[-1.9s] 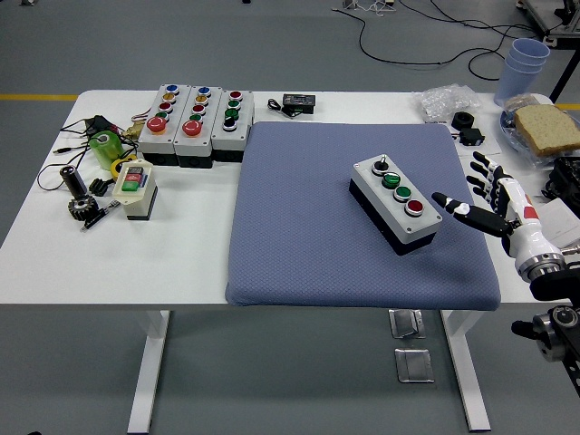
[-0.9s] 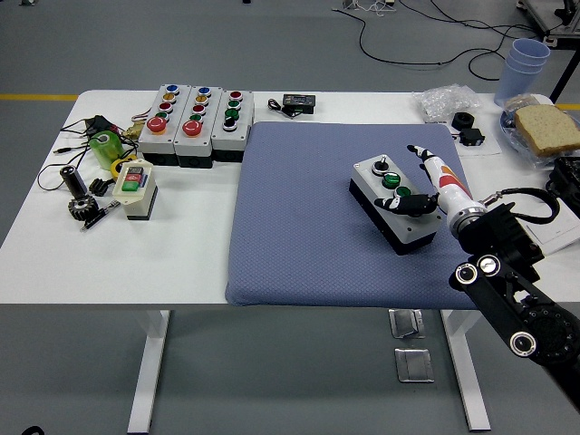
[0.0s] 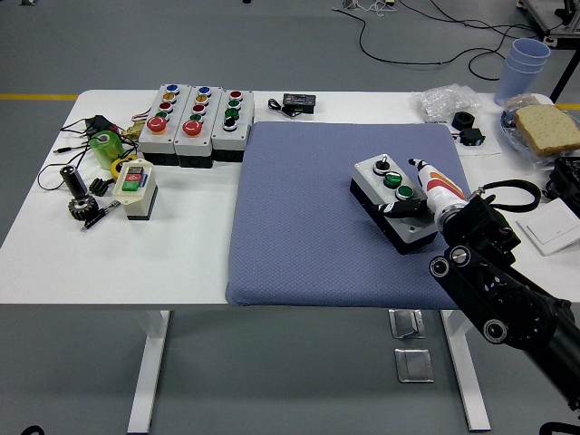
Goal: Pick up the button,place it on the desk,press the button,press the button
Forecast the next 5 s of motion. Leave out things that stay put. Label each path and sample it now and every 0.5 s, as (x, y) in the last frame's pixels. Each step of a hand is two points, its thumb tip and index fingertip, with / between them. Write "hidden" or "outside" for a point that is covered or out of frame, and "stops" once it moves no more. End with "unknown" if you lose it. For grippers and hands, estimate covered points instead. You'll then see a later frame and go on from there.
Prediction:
grey four-button control box: (396, 203) (397, 203) (397, 203) (401, 197) (400, 181) (335, 199) (328, 228) (325, 235) (326, 234) (330, 234) (334, 233)
five-fingered robot hand: (372, 208)/(410, 161) (370, 219)/(405, 172) (378, 221)/(407, 174) (390, 213)/(414, 168) (390, 200)/(414, 150) (338, 227)/(333, 165) (331, 254)/(320, 195) (329, 261)/(316, 203) (329, 259)/(316, 202) (333, 260)/(319, 204) (337, 258)/(320, 202)

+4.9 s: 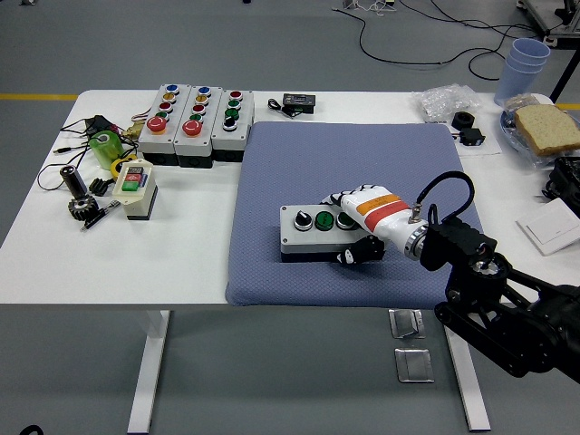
five-fingered robot hand: (337, 258)/(321, 203) (335, 256)/(315, 196) (320, 254)/(304, 192) (317, 231)/(312, 162) (340, 220)/(340, 167) (352, 231)/(356, 195) (354, 241)/(361, 208) (358, 245)/(364, 214) (358, 248)/(366, 215) (348, 246)/(357, 215) (333, 241)/(342, 214)

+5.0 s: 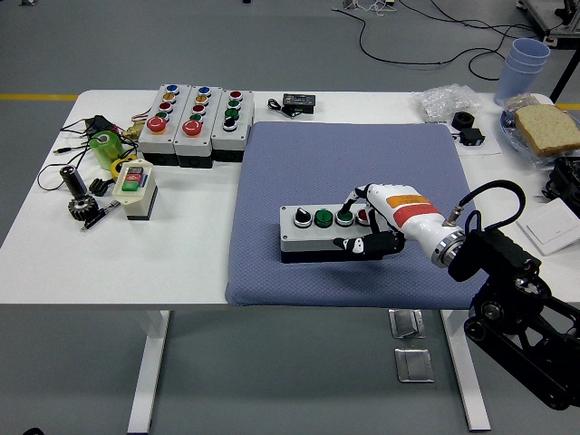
five-fingered robot hand: (333, 241)/(342, 214) (335, 244)/(343, 216) (333, 247)/(342, 217) (364, 179)/(377, 155) (426, 150)/(436, 130) (490, 183)/(469, 156) (490, 183)/(469, 156) (489, 182)/(466, 155) (479, 185)/(452, 161) (477, 187)/(450, 163) (475, 192)/(448, 167)

